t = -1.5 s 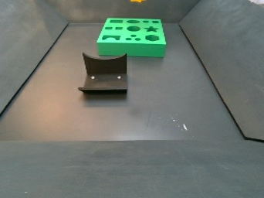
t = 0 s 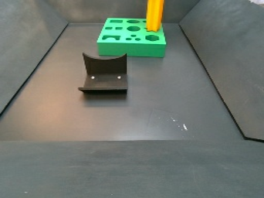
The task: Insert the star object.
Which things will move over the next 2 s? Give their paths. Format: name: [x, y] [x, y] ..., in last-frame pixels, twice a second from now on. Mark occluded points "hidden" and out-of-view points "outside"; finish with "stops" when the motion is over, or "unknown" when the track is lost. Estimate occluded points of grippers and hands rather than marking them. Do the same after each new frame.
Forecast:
orange star peg: [155, 10] [154, 11] [153, 11] [153, 15] [153, 19]

